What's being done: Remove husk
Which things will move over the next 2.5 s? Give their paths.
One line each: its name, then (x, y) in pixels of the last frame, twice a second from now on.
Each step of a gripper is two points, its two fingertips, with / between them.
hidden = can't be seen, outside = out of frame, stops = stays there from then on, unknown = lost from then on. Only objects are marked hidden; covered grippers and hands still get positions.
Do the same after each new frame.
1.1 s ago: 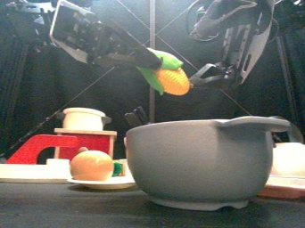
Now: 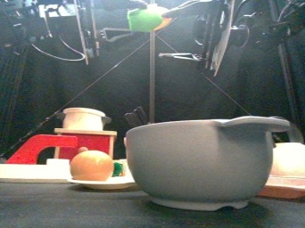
toy corn with green husk: (149, 19) (156, 33) (157, 37) (157, 38) stops
left gripper: (146, 7)/(138, 31) (155, 22)/(145, 45) (156, 25)/(147, 47) (157, 26)/(147, 48) (158, 27)/(148, 49) (159, 29)/(150, 49)
right gripper: (162, 15)/(159, 55) (160, 16)/(157, 55) (158, 21)/(156, 59) (158, 26)/(165, 54) (158, 29)/(167, 51) (158, 32)/(165, 49)

